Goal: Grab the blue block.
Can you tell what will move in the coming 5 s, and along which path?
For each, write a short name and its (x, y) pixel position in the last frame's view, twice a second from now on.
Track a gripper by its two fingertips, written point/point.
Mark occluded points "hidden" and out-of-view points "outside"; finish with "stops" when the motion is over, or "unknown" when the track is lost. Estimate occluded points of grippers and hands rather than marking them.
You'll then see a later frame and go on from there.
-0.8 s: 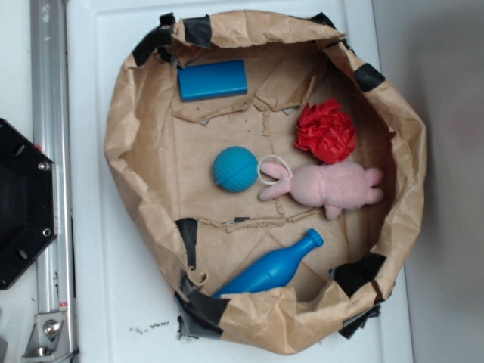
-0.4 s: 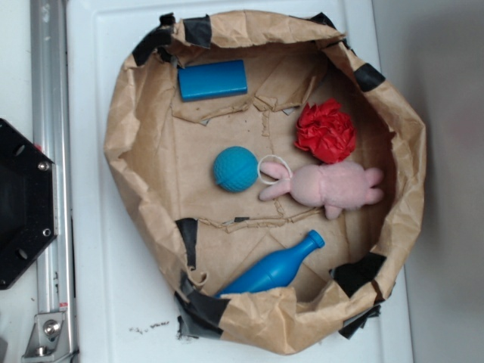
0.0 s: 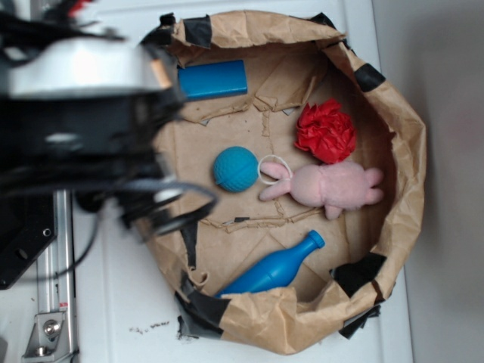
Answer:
blue block: (213, 80) (213, 80) (213, 80) hidden (213, 80) (213, 80) (213, 80) (225, 84) (237, 87) (235, 88) (222, 95)
robot gripper: (140, 102)/(151, 155) (190, 77)/(203, 125) (221, 103)/(227, 154) (212, 93)/(219, 144) (200, 75)/(199, 125) (205, 61)/(200, 112) (220, 60)/(216, 109) (236, 64)/(233, 109) (246, 67)/(242, 107) (241, 69)/(239, 108) (224, 76)/(225, 114)

